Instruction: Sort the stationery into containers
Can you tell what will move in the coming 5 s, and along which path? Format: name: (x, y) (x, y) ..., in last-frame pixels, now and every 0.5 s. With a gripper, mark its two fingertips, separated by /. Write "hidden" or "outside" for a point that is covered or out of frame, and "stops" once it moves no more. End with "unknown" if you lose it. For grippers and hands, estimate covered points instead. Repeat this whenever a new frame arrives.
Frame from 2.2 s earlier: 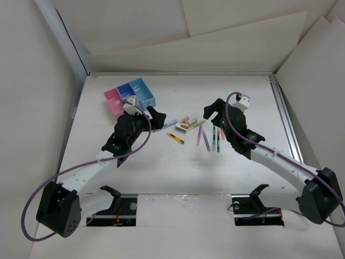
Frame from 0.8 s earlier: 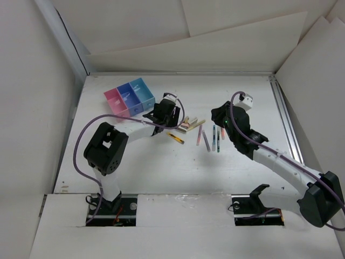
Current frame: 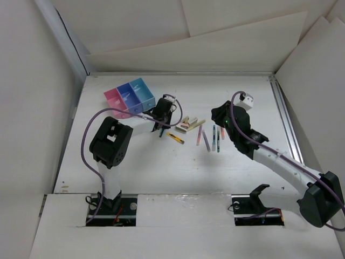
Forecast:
blue utility knife: (164, 127) (162, 123) (130, 95) (122, 97) (119, 99) (118, 101) hidden (120, 103) stops
robot's left gripper: (164, 123)/(167, 124) (162, 118)/(165, 118) (127, 90)/(130, 87) (114, 91)/(116, 88) (113, 95)/(115, 93) (111, 100)/(116, 97) (134, 97)/(141, 93) (173, 139)/(183, 136) (177, 141)/(185, 137) stops
robot's right gripper: (213, 109)/(216, 111) (212, 110)/(215, 112) (211, 110)/(214, 112) (208, 112)/(212, 113) (207, 113)/(211, 114) (207, 113)/(211, 114) (210, 113)/(210, 113) (215, 111)/(215, 111) (217, 110)/(218, 110) (218, 108)/(222, 111) (219, 108)/(223, 111)

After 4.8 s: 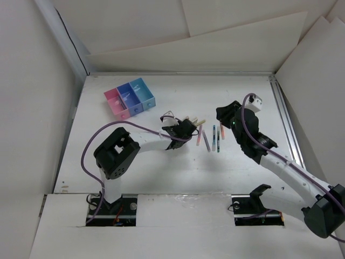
robot's left gripper: (178, 141)/(185, 136) (176, 141)/(181, 138) (168, 143)/(175, 139) (169, 138)/(175, 137) (169, 138)/(172, 137) (135, 100)/(138, 97) (116, 100)/(118, 98) (113, 104)/(119, 100) (144, 99)/(153, 95) (173, 134)/(187, 132) (176, 129)/(189, 127)
robot's right gripper: (218, 108)/(222, 111) (219, 108)/(223, 111) (220, 108)/(224, 110) (219, 108)/(224, 111) (219, 108)/(223, 111) (219, 108)/(223, 111) (218, 108)/(223, 111) (218, 108)/(222, 111) (212, 115)/(212, 115) (215, 111)/(218, 113) (214, 112)/(217, 114)

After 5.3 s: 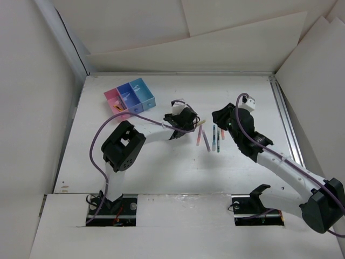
robot's left gripper: (174, 128)/(188, 126) (172, 127)/(187, 127) (170, 130)/(182, 129) (152, 112)/(164, 108) (125, 93)/(135, 85) (124, 101)/(135, 93) (129, 94)/(136, 89) (173, 122)/(182, 121) (188, 119)/(198, 121) (190, 114)/(199, 117) (192, 117)/(198, 119)
robot's right gripper: (213, 112)/(217, 114) (213, 112)/(217, 114) (213, 112)/(217, 114) (213, 112)/(216, 114) (212, 113)/(216, 115) (212, 113)/(216, 115) (212, 113)/(216, 115) (215, 113)/(215, 113) (216, 112)/(218, 113) (222, 109)/(224, 110) (222, 108)/(224, 110)

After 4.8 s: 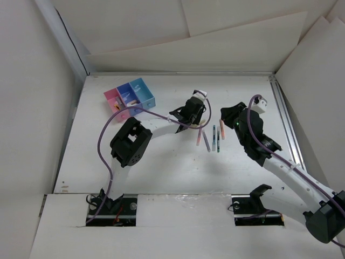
robot's left gripper: (192, 115)/(198, 117) (193, 118)/(198, 120) (194, 119)/(196, 121) (189, 100)/(193, 101) (124, 84)/(126, 82) (124, 98)/(131, 92) (166, 97)/(174, 94) (182, 120)/(193, 122) (184, 119)/(192, 121) stops

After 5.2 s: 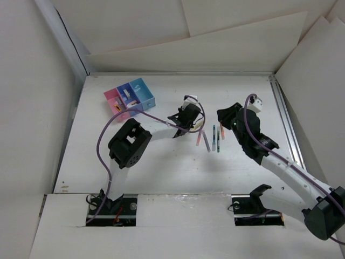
robot's left gripper: (185, 120)/(188, 120) (185, 111)/(188, 112) (132, 90)/(134, 89) (126, 97)/(132, 93) (160, 104)/(172, 102) (176, 125)/(188, 128) (178, 119)/(188, 122) (179, 118)/(181, 118) (138, 89)/(141, 88) (126, 99)/(131, 95) (125, 99)/(133, 92)

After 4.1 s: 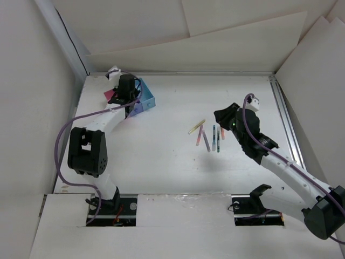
yellow highlighter pen: (197, 126) (197, 126) (197, 126) (197, 126) (197, 126) hidden hidden hidden (184, 108) (164, 95) (146, 86)
robot's left gripper: (131, 91)/(134, 89) (124, 99)/(130, 94) (130, 99)/(139, 92) (153, 126)/(162, 125) (155, 126)/(164, 127) (155, 127)/(164, 128) (153, 125)/(162, 126) (148, 125)/(158, 125) (143, 126)/(154, 124) (125, 128)/(134, 121) (124, 130)/(132, 122)
robot's right gripper: (215, 112)/(218, 113) (215, 112)/(217, 114) (212, 115)/(212, 115) (197, 119)/(198, 119) (195, 127)/(199, 128) (194, 126)/(197, 128) (195, 127)/(197, 128) (194, 127)/(195, 127) (192, 122)/(193, 122) (162, 90)/(162, 90) (145, 92)/(145, 92)

